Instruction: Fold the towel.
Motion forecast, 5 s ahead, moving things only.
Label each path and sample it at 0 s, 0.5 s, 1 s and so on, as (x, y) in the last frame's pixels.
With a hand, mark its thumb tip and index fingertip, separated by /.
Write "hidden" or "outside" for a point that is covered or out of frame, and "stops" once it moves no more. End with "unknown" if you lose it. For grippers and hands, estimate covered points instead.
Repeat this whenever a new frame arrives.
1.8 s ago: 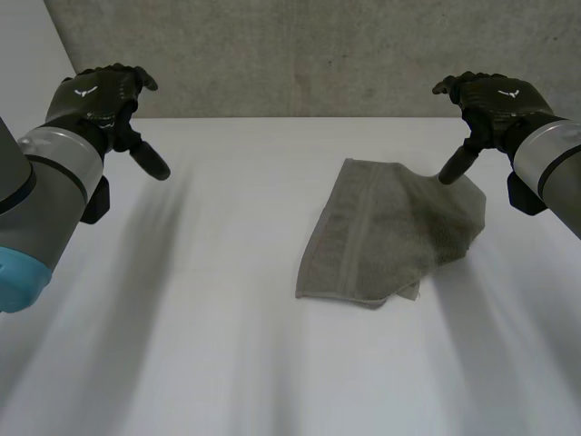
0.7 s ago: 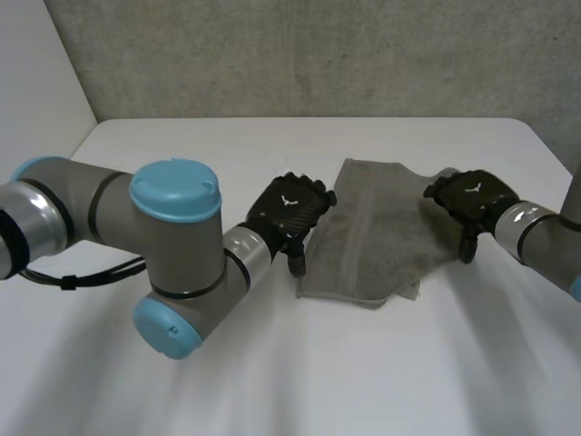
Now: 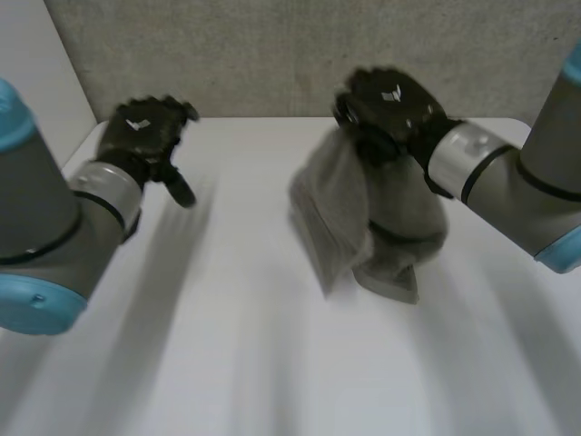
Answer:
gray towel: (370, 209) (252, 291) (252, 291) (252, 291) (240, 268) (234, 261) (235, 264) (236, 263) (237, 263) (245, 260) (281, 255)
left robot hand: (189, 203)/(196, 117) (165, 215)/(171, 126) (197, 246)/(202, 169) (230, 276)/(233, 211) (201, 253)/(202, 194) (183, 255)/(189, 188) (181, 321)/(193, 243) (185, 373)/(202, 301) (194, 376)/(213, 324) (189, 333)/(203, 303) (134, 231)/(142, 208)
right robot hand: (365, 154)/(340, 123) (344, 256)/(289, 180) (359, 271)/(316, 217) (375, 285)/(342, 253) (378, 281)/(354, 257) (387, 240)/(371, 221) (390, 219)/(378, 202) (389, 223)/(377, 206) (390, 225)/(377, 208) (403, 222)/(390, 206) (467, 196)/(454, 183)

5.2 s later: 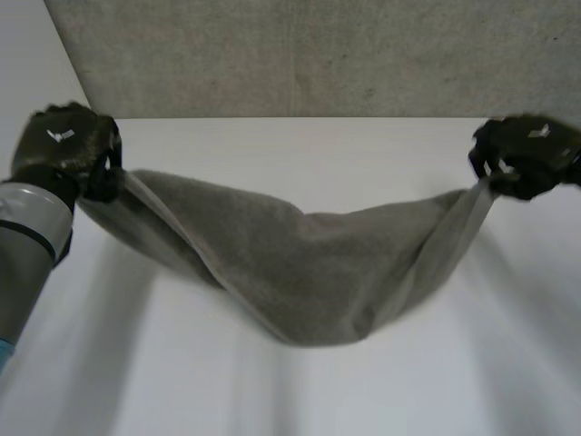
gray towel: (296, 253) (304, 282) (234, 44) (277, 220) (290, 228) (305, 252) (317, 270) (315, 269) (313, 268) (300, 258) (309, 262)
left robot hand: (113, 190)/(117, 170) (163, 230)/(171, 208) (111, 32)/(116, 11) (181, 266)/(189, 243) (159, 231)/(168, 198) (175, 253)/(182, 189) (189, 273)/(195, 189) (193, 289)/(201, 227) (196, 304)/(207, 265) (188, 286)/(196, 262) (192, 292)/(200, 268)
right robot hand: (493, 185)/(480, 174) (438, 223)/(419, 204) (449, 38)/(433, 20) (419, 219)/(400, 205) (434, 200)/(413, 181) (454, 203)/(419, 156) (464, 211)/(421, 146) (433, 241)/(399, 199) (401, 272)/(378, 252) (395, 211)/(367, 173) (390, 270)/(347, 195)

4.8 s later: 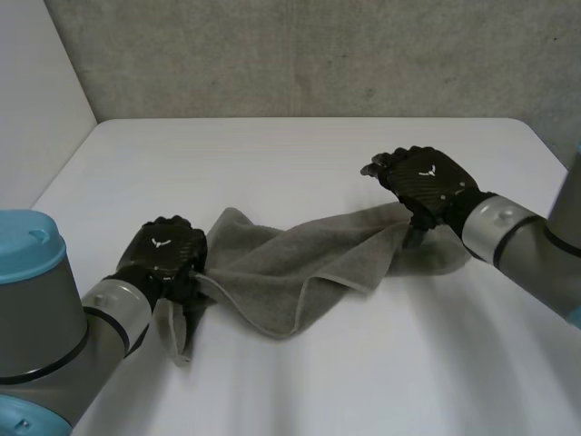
gray towel: (305, 264) (314, 260) (309, 256) (309, 258) (304, 220) (278, 132) (280, 178) (290, 238) stops
left robot hand: (192, 292)/(200, 268) (192, 292)/(200, 268) (170, 275)/(180, 250) (168, 275)/(178, 251) (173, 200)/(179, 176) (159, 134)/(166, 110) (177, 221)/(186, 195) (189, 291)/(200, 256) (181, 299)/(193, 254) (173, 299)/(180, 254) (167, 296)/(170, 250)
right robot hand: (410, 243)/(364, 172) (360, 309)/(322, 231) (384, 274)/(347, 203) (373, 273)/(356, 225) (385, 198)/(371, 171) (397, 140)/(369, 111) (386, 236)/(356, 211) (394, 307)/(364, 272) (413, 314)/(382, 258) (410, 302)/(388, 254) (416, 286)/(400, 247)

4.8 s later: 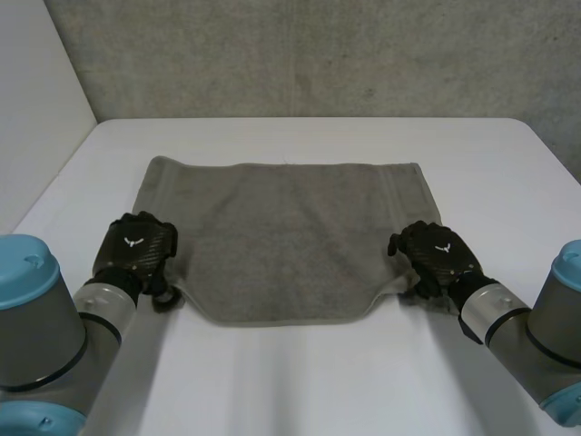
gray towel: (289, 241) (290, 233) (291, 225) (303, 219) (311, 220) (313, 232) (315, 244) (320, 249) (329, 242) stops
left robot hand: (168, 299)/(172, 253) (165, 292)/(167, 246) (162, 285)/(162, 238) (165, 280)/(160, 238) (170, 286)/(171, 259) (161, 264)/(168, 241) (153, 242)/(164, 223) (157, 225)/(172, 207) (181, 216)/(195, 194) (183, 233)/(201, 187) (185, 250)/(207, 180)
right robot hand: (409, 294)/(391, 252) (428, 274)/(413, 240) (447, 254)/(436, 228) (492, 224)/(482, 208) (511, 233)/(503, 220) (493, 225)/(480, 211) (474, 217)/(457, 202) (466, 212)/(445, 192) (473, 209)/(449, 181) (483, 228)/(456, 190) (494, 248)/(462, 200)

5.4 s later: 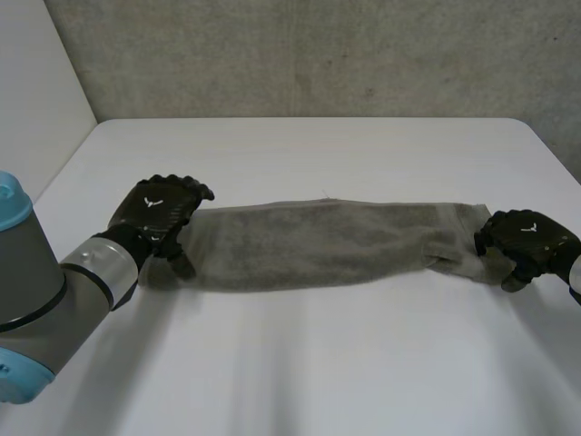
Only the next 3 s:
gray towel: (329, 244) (327, 244) (389, 247) (331, 253) stops
left robot hand: (189, 274)/(212, 197) (187, 272)/(208, 195) (184, 277)/(203, 198) (179, 278)/(196, 198) (211, 285)/(235, 203) (251, 338)/(280, 268) (246, 354)/(274, 283)
right robot hand: (508, 286)/(480, 252) (507, 263)/(490, 246) (554, 154)/(531, 131) (259, 281)/(247, 266) (415, 275)/(360, 212) (428, 281)/(393, 249) (437, 284)/(413, 255)

